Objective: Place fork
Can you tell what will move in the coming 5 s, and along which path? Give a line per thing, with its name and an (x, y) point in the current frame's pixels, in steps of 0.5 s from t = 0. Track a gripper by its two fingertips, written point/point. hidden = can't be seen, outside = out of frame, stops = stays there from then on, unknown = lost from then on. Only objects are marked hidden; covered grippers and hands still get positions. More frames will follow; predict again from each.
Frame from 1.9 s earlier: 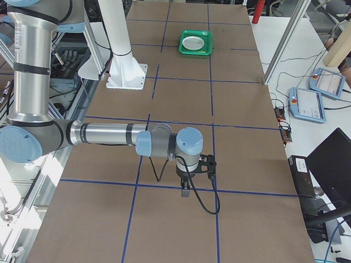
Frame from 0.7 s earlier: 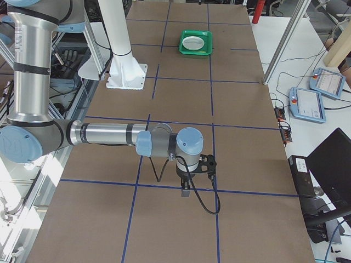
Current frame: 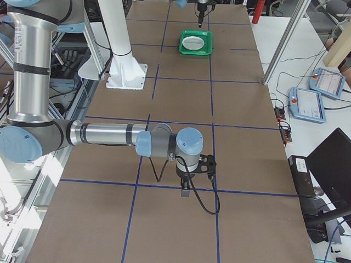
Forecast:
robot's left gripper: (201, 24)/(199, 30) (198, 35)/(197, 40) (196, 38)/(195, 43) (194, 40)/(193, 44) (193, 41)/(193, 45) (193, 42)/(192, 46) (193, 42)/(192, 46) (193, 43)/(192, 46) (192, 44)/(192, 45) (191, 44)/(191, 45) (189, 40)/(189, 41)

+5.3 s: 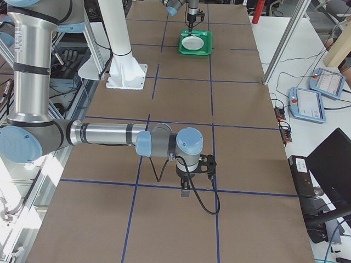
robot's left gripper: (189, 37)/(189, 38) (191, 36)/(190, 37) (191, 36)/(191, 37) (195, 31)/(195, 35) (204, 15)/(202, 20) outside/(202, 4) outside outside stops

